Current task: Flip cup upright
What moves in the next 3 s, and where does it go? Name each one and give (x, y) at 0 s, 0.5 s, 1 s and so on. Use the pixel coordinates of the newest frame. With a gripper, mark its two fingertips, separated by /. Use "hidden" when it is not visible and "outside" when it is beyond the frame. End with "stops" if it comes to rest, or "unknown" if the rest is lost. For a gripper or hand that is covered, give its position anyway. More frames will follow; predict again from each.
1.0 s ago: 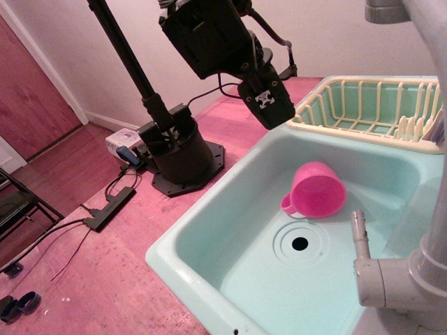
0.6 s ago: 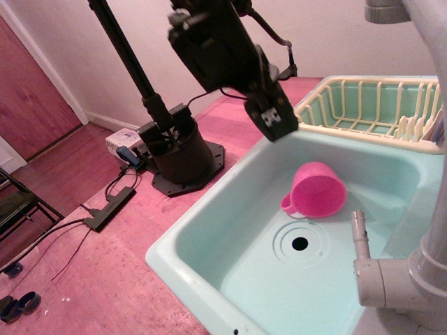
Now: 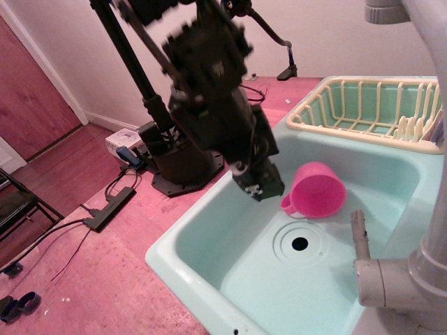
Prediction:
pink plastic cup: (316, 191) (320, 197) (340, 228) (341, 246) (341, 246) (348, 244) (348, 244)
black robot gripper: (267, 198)/(277, 192) (283, 202)/(290, 196) (337, 246)/(345, 240) (337, 262)/(345, 255) (337, 213)/(344, 206) (374, 128)/(377, 121) (372, 130)/(375, 122)

